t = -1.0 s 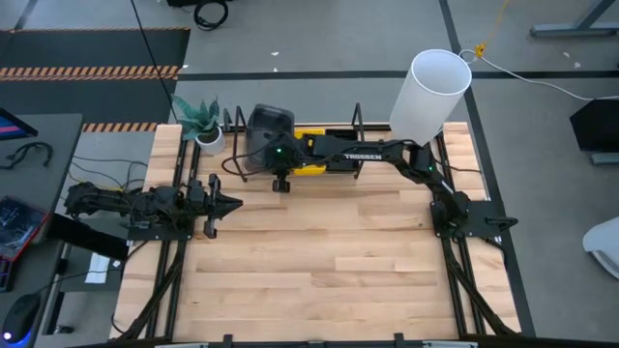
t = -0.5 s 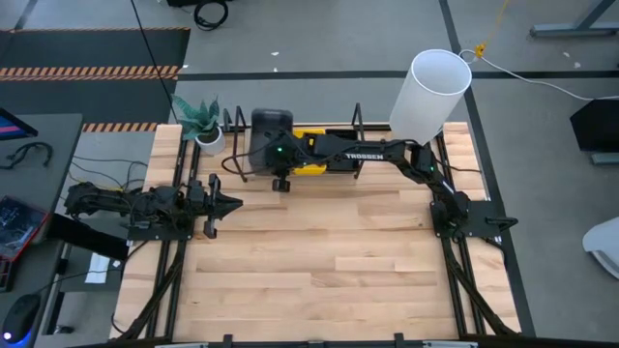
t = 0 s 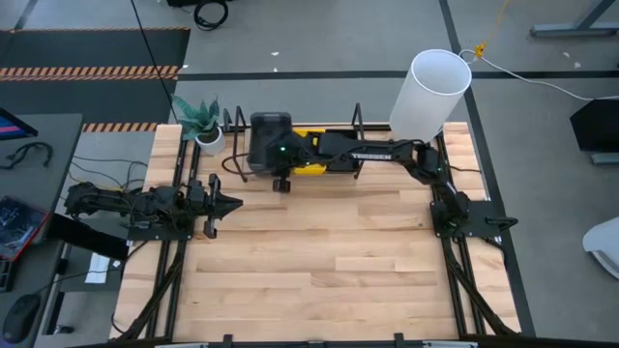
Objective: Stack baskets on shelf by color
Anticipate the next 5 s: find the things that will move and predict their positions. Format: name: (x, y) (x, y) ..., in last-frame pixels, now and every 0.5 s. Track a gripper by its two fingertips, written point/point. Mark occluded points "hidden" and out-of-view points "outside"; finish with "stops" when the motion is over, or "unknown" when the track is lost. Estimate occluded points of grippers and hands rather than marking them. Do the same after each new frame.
robot's right gripper: (266, 170)/(266, 164) (287, 166)/(288, 157) (318, 178)/(319, 168) (352, 185)/(353, 177) (377, 185)/(377, 178) (386, 186)/(385, 179) stops

